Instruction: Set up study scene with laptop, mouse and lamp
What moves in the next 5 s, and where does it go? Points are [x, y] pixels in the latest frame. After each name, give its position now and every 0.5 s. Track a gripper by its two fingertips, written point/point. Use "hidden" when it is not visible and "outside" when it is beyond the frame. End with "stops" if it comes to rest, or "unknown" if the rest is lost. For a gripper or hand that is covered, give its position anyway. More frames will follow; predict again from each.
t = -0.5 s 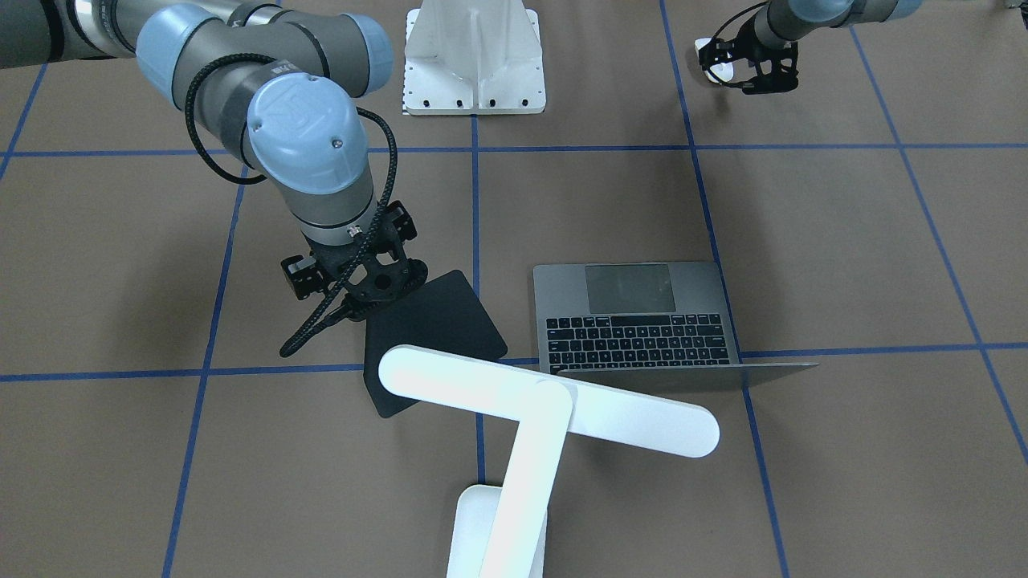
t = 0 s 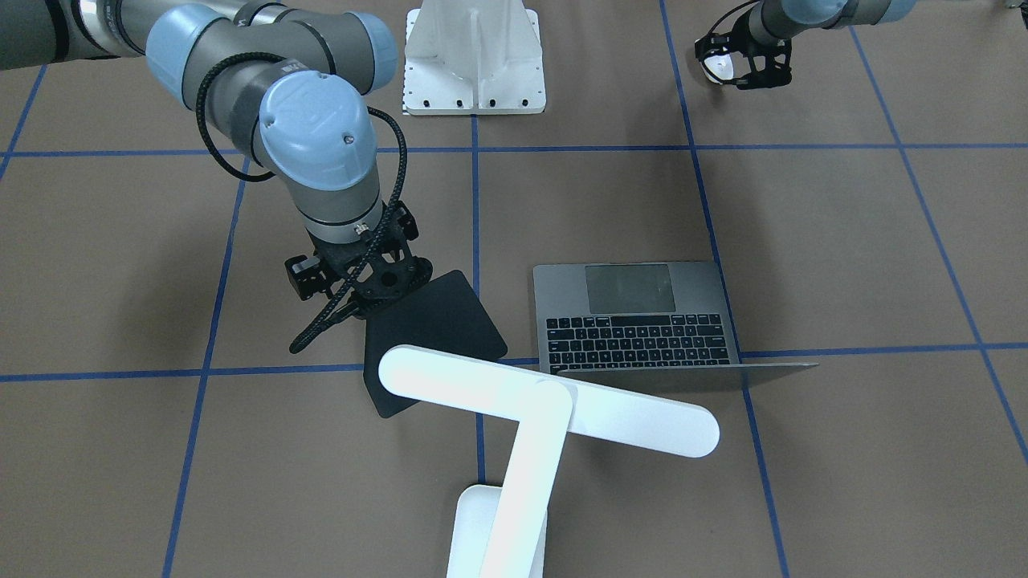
white computer mouse: [715, 61] [715, 61] [715, 61] [715, 61] [715, 61] [715, 61] [715, 61] [709, 59] [704, 63] [703, 75] [664, 116]
robot's left gripper: [743, 53]/[703, 57] [737, 52]/[698, 55] [733, 50]/[695, 52] [733, 51]/[695, 53] [731, 54]/[694, 56] [726, 51]/[695, 53] [723, 52]/[696, 53] [719, 50]/[692, 51] [713, 51]/[686, 52] [712, 75]/[685, 72] [669, 121]/[640, 116]
robot's right gripper: [393, 255]/[334, 289] [393, 256]/[334, 290] [396, 256]/[337, 289] [401, 253]/[343, 287] [402, 253]/[345, 287] [404, 251]/[347, 285] [403, 250]/[346, 284] [403, 250]/[346, 284] [392, 245]/[335, 279] [333, 260]/[269, 293] [221, 288]/[145, 320]

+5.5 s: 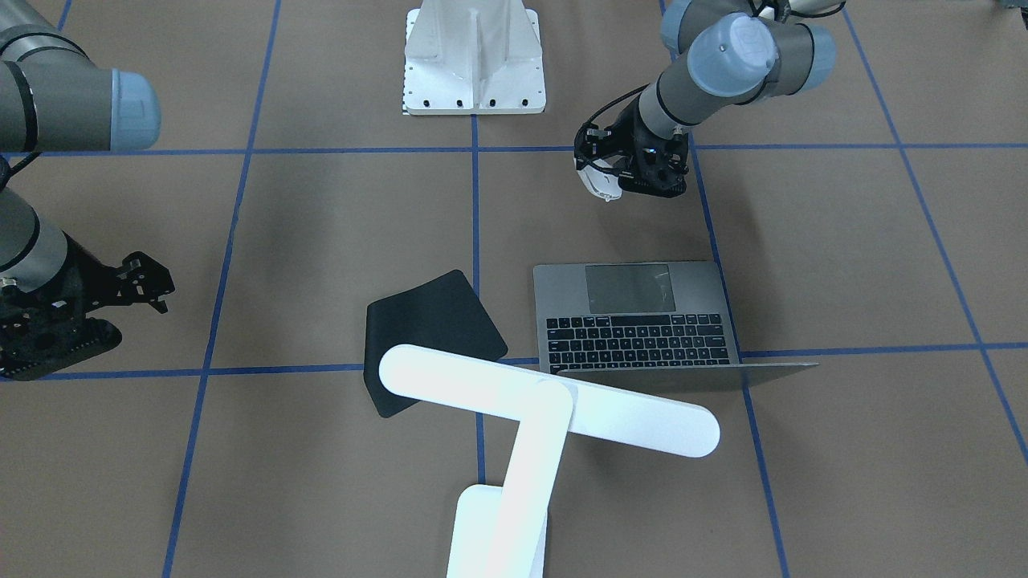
white computer mouse: [599, 178] [561, 207] [507, 253] [463, 299] [450, 325] [447, 335] stops
robot's left gripper: [619, 168]/[587, 162] [584, 188]/[548, 182] [533, 243]/[495, 238] [488, 292]/[448, 290] [477, 316]/[437, 316] [476, 318]/[429, 317] [486, 306]/[426, 303] [594, 242]/[533, 235] [835, 236]/[766, 219] outside/[1019, 256] outside
robot's right gripper: [167, 304]/[90, 333] [148, 306]/[72, 333] [106, 305]/[30, 330] [95, 305]/[17, 329] [93, 305]/[16, 329] [49, 297]/outside outside outside outside outside outside

